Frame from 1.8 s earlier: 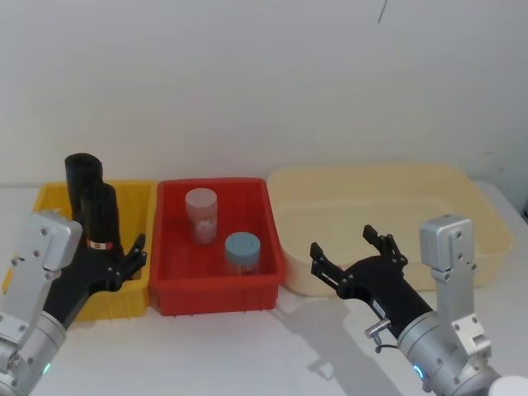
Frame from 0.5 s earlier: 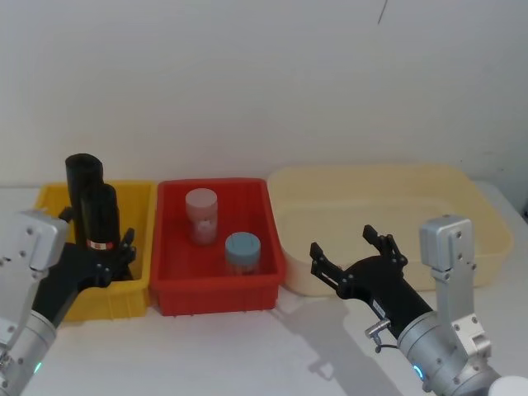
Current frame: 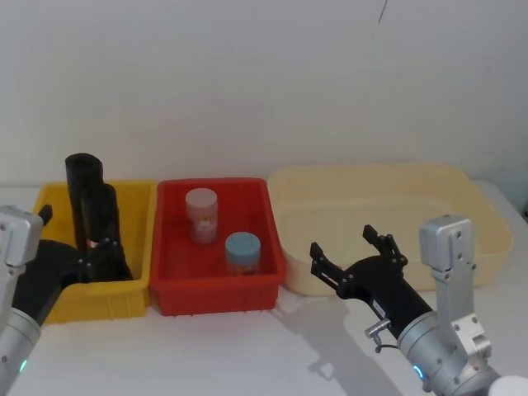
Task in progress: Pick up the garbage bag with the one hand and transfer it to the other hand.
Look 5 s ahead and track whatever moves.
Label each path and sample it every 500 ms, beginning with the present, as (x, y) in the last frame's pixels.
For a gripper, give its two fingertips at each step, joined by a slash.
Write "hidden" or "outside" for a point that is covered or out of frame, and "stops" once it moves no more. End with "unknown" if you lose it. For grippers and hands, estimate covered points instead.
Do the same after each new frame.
black garbage bag roll: (104, 234) (104, 234) (104, 234) (112, 234) (118, 233) (120, 202) (150, 159) (214, 147) (264, 155) (279, 164) (280, 168)
robot's left gripper: (57, 205)/(117, 224) (63, 205)/(121, 221) (81, 192)/(136, 210) (96, 189)/(138, 202) (107, 189)/(132, 197) (109, 162)/(131, 169) (148, 106)/(169, 118) (220, 88)/(240, 103) (281, 103)/(299, 118) (288, 111)/(306, 126) (286, 115)/(305, 129)

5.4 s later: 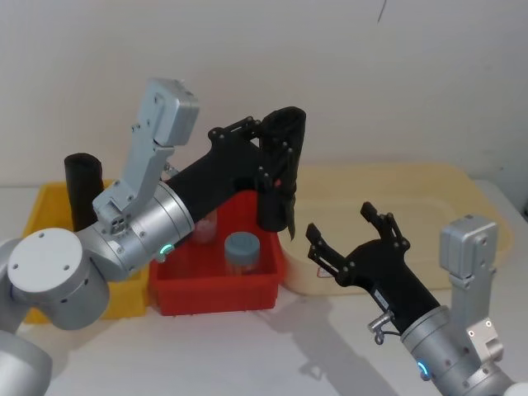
black garbage bag roll: (280, 170) (280, 170) (280, 170) (280, 170) (280, 170) (281, 170) (283, 170) (283, 170) (283, 170) (285, 171) (302, 160)
robot's left gripper: (286, 116)/(304, 130) (286, 116)/(304, 130) (286, 116)/(304, 130) (286, 116)/(304, 130) (286, 116)/(304, 130) (286, 116)/(304, 130) (286, 116)/(304, 130) (286, 116)/(304, 130) (286, 116)/(304, 130) (276, 107)/(316, 138) (272, 105)/(320, 142)
robot's right gripper: (311, 224)/(364, 202) (294, 220)/(348, 193) (281, 225)/(335, 196) (270, 221)/(324, 191) (261, 211)/(314, 182) (253, 202)/(305, 175) (246, 193)/(297, 168) (248, 187)/(290, 167) (254, 183)/(283, 171) (254, 187)/(282, 174) (270, 176)/(298, 166)

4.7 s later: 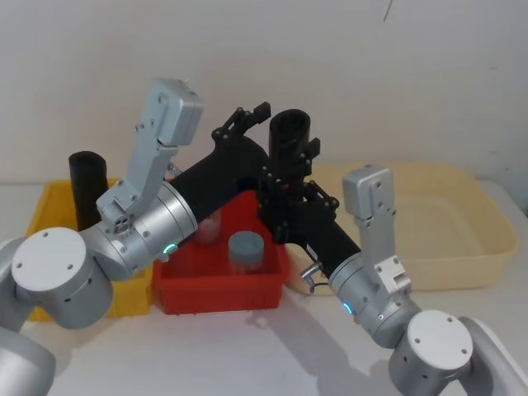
black garbage bag roll: (285, 171) (314, 153) (365, 134) (411, 134) (422, 204) (417, 217) stops
robot's left gripper: (272, 105)/(319, 142) (271, 105)/(319, 142) (271, 105)/(319, 142) (271, 105)/(319, 142) (272, 105)/(320, 142) (271, 105)/(319, 142) (246, 104)/(297, 140) (183, 111)/(240, 145) (106, 146)/(168, 175) (80, 163)/(144, 190) (72, 169)/(136, 195)
robot's right gripper: (257, 185)/(285, 173) (286, 167)/(314, 158) (342, 147)/(370, 142) (389, 145)/(418, 139) (401, 156)/(450, 141) (412, 151)/(465, 137) (389, 161)/(441, 143) (337, 191)/(386, 169) (272, 223)/(318, 193) (223, 248)/(269, 213) (210, 248)/(255, 218)

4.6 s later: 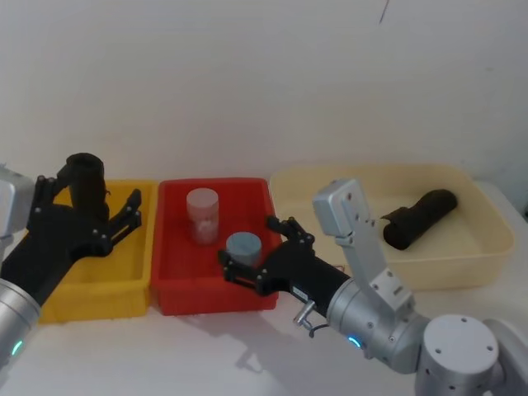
toothpick jar with blue lid: (243, 255) (243, 255) (243, 255) (243, 255) (243, 255) (243, 255) (243, 255) (244, 252) (245, 241) (265, 189) (297, 159)
robot's left gripper: (77, 165)/(142, 192) (71, 169)/(136, 195) stops
robot's right gripper: (219, 250)/(264, 216) (210, 247)/(254, 217) (210, 242)/(254, 213) (216, 237)/(259, 206) (223, 244)/(264, 213) (224, 248)/(265, 218) (220, 253)/(260, 224) (223, 248)/(252, 229) (228, 230)/(257, 213) (243, 172)/(275, 160) (303, 118)/(336, 111)

